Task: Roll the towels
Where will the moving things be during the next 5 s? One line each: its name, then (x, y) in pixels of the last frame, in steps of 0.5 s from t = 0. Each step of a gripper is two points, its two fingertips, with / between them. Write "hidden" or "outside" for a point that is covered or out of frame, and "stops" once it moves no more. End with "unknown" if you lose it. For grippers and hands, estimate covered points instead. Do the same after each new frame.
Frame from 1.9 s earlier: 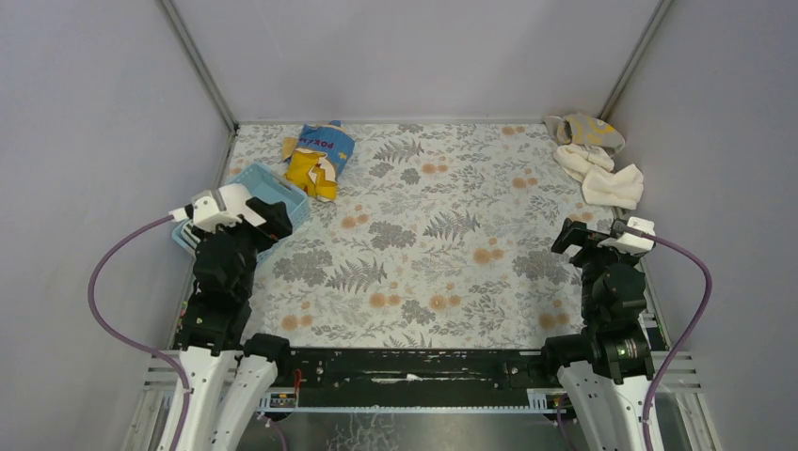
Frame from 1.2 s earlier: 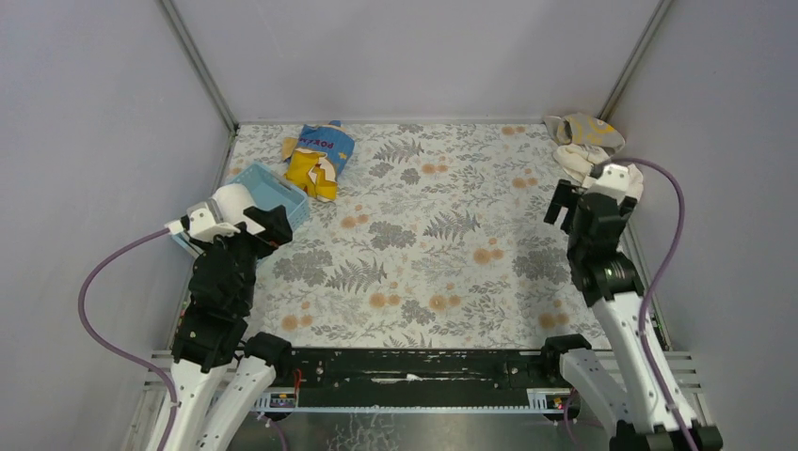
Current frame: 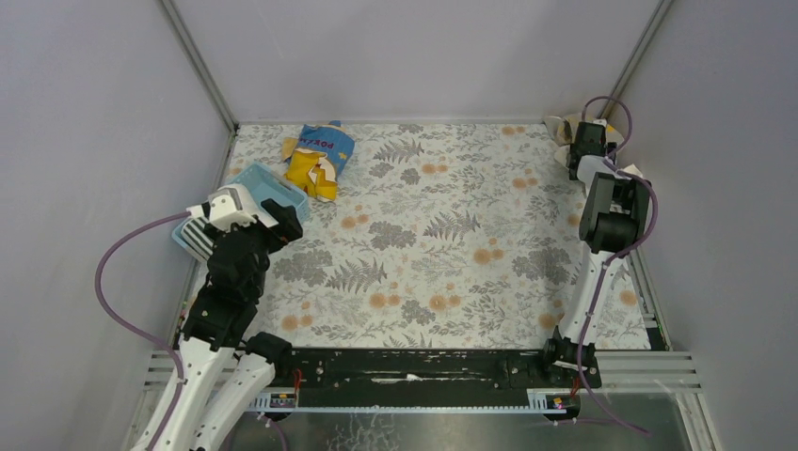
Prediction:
cream white towel: (601, 177) (585, 183) (514, 193) (447, 228) (433, 237) (435, 240) (438, 243) (438, 244) (423, 236) (414, 260) (414, 263)
robot's left gripper: (255, 221)/(292, 207) (253, 221)/(290, 207) (267, 221)/(303, 212) (318, 224)/(351, 222) (347, 245)/(375, 240) (377, 250)/(406, 246) (396, 230)/(427, 229) (403, 234)/(423, 235) (366, 202)/(367, 202) (341, 278)/(362, 266) (343, 235)/(371, 227)
robot's right gripper: (585, 174)/(609, 175) (582, 180)/(582, 180) (521, 189)/(521, 189) (445, 222)/(453, 221) (457, 241)/(478, 238) (452, 246)/(471, 241) (490, 250)/(490, 250) (496, 266)/(496, 266) (503, 221)/(503, 221) (506, 234)/(526, 238) (492, 222)/(514, 224)

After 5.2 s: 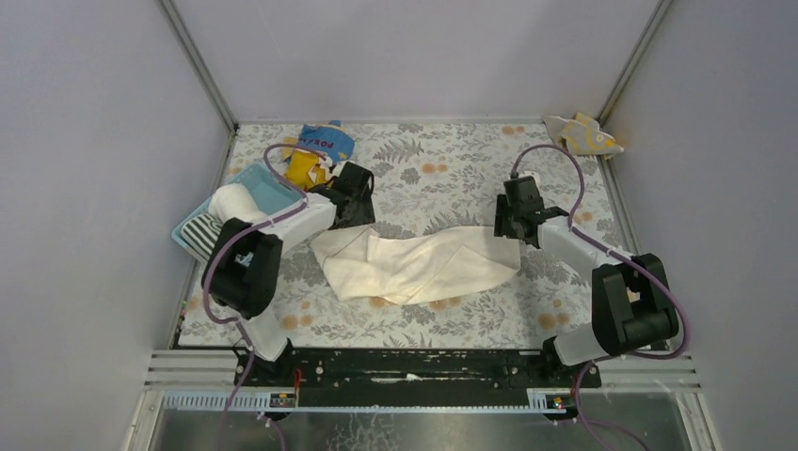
cream white towel: (414, 263) (414, 263) (414, 263) (414, 263) (411, 262) (411, 262) (411, 262) (411, 263) (417, 261) (429, 260) (433, 259)
robot's left gripper: (343, 224)/(365, 220) (338, 217)/(355, 216) (348, 217)/(354, 217) (349, 218)/(349, 218) (325, 200)/(325, 200) (326, 208)/(326, 208) (321, 210)/(321, 210) (319, 216)/(319, 216) (320, 227)/(320, 227) (315, 224)/(328, 221) (326, 234)/(340, 232)
robot's right gripper: (500, 228)/(521, 231) (501, 232)/(519, 235) (504, 233)/(523, 237) (510, 224)/(511, 225) (521, 219)/(525, 220) (511, 234)/(520, 236) (507, 231)/(518, 234) (512, 233)/(515, 233) (532, 229)/(532, 229) (542, 226)/(542, 226) (546, 225)/(546, 225)

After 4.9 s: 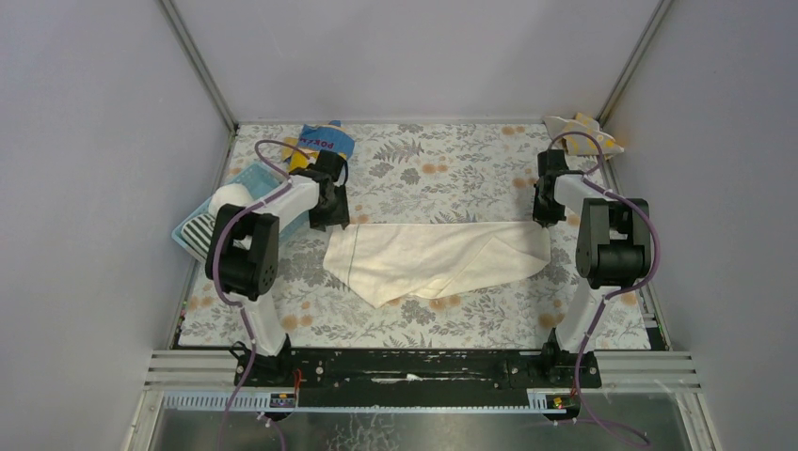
cream white towel: (433, 259) (433, 259) (433, 259) (433, 259) (430, 237) (424, 189) (428, 189) (429, 246) (433, 250) (437, 236) (437, 241)
robot's left gripper: (325, 229)/(341, 227) (321, 234)/(332, 233) (327, 223)/(339, 222) (332, 222)/(340, 222) (338, 222)/(338, 222) (309, 147)/(309, 147) (274, 160)/(274, 160) (284, 192)/(284, 192) (323, 203)/(323, 203) (330, 180)/(330, 180) (323, 195)/(323, 195)
robot's right gripper: (546, 225)/(546, 225) (546, 225)/(546, 225) (546, 225)/(546, 225) (546, 225)/(546, 225) (544, 224)/(544, 224) (570, 160)/(570, 160) (589, 159)/(589, 159) (580, 191)/(580, 191) (548, 209)/(548, 209) (548, 181)/(548, 181) (553, 198)/(553, 198)

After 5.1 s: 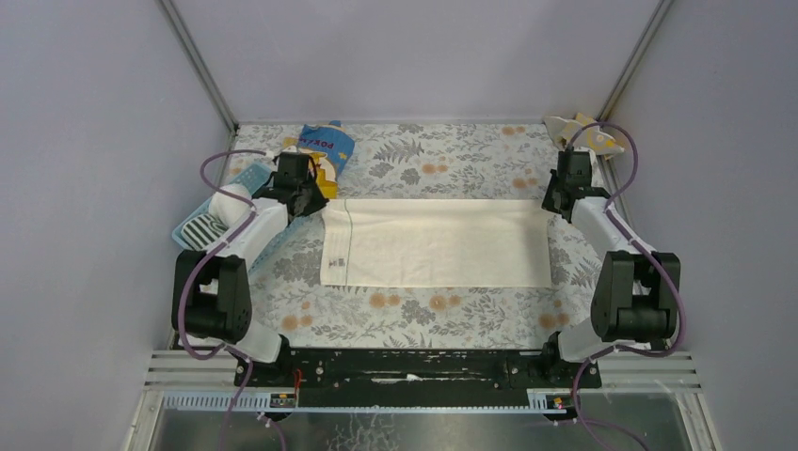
cream white towel: (436, 243) (436, 251) (435, 258) (435, 258) (435, 259) stops
robot's left gripper: (321, 202)/(321, 202) (317, 225)/(317, 225) (319, 241)/(319, 241) (319, 236)/(319, 236) (319, 249)/(319, 249) (318, 264)/(318, 264) (317, 258)/(317, 258) (315, 257)/(315, 257) (315, 275)/(316, 275) (304, 274)/(313, 263) (332, 261)/(345, 251)
robot's right gripper: (554, 204)/(554, 204) (559, 229)/(559, 229) (560, 243)/(560, 243) (562, 242)/(562, 242) (558, 256)/(558, 256) (554, 263)/(554, 263) (556, 263)/(556, 263) (557, 261)/(557, 261) (552, 273)/(552, 273) (548, 259)/(563, 272) (528, 246)/(548, 262)

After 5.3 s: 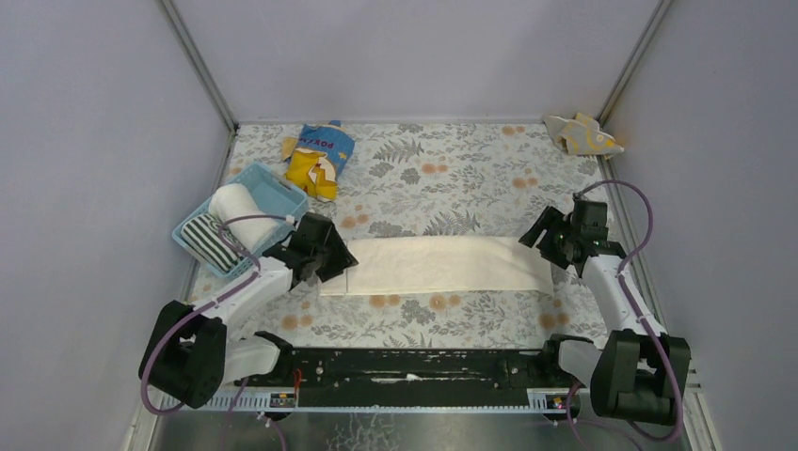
cream white towel: (435, 265) (435, 262) (435, 257) (435, 257) (435, 257) (435, 257) (435, 257) (437, 258) (450, 256) (464, 253) (462, 252)
robot's left gripper: (345, 270)/(356, 262) (336, 280)/(346, 273) (332, 278)/(342, 270) (334, 249)/(348, 239) (331, 256)/(343, 247) (323, 238)/(346, 224) (290, 223)/(324, 212) (285, 229)/(321, 220) (284, 229)/(320, 220) (290, 231)/(325, 222) (308, 240)/(341, 231)
robot's right gripper: (521, 238)/(541, 253) (517, 234)/(535, 248) (520, 216)/(536, 230) (519, 230)/(535, 243) (530, 243)/(548, 259) (539, 235)/(558, 248) (535, 243)/(555, 253) (536, 251)/(550, 255) (554, 250)/(554, 250) (588, 222)/(588, 222) (513, 218)/(513, 218)

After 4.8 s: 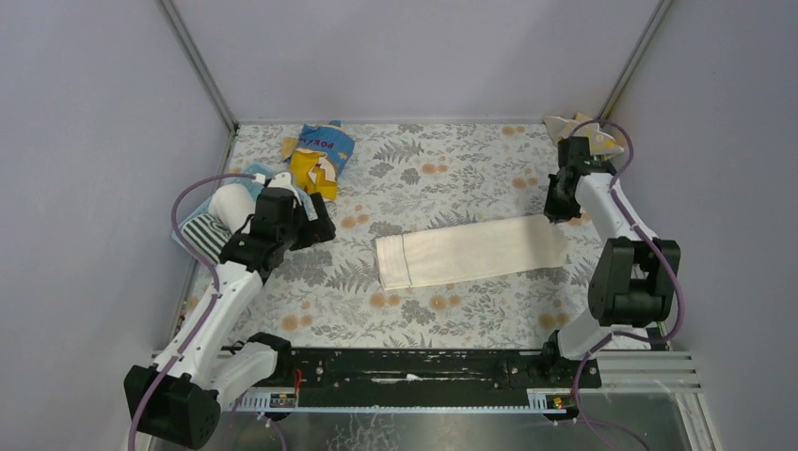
cream white towel: (471, 252) (453, 252) (446, 254) (443, 254) (442, 256) (439, 257) stops
robot's left gripper: (298, 234)/(333, 226) (325, 253)/(355, 242) (350, 268)/(373, 256) (371, 271)/(385, 263) (385, 271)/(390, 269) (388, 272)/(391, 270) (384, 271)/(386, 270) (384, 270)/(386, 270) (372, 269)/(378, 267) (386, 256)/(400, 252) (394, 274)/(405, 271)
robot's right gripper: (552, 220)/(552, 220) (472, 221)/(472, 221) (435, 237)/(435, 237) (421, 240)/(421, 240) (410, 242)/(410, 242) (400, 245)/(400, 245) (396, 253)/(396, 253) (393, 244)/(394, 245) (387, 251)/(395, 253) (423, 251)/(439, 250) (461, 253)/(475, 257)

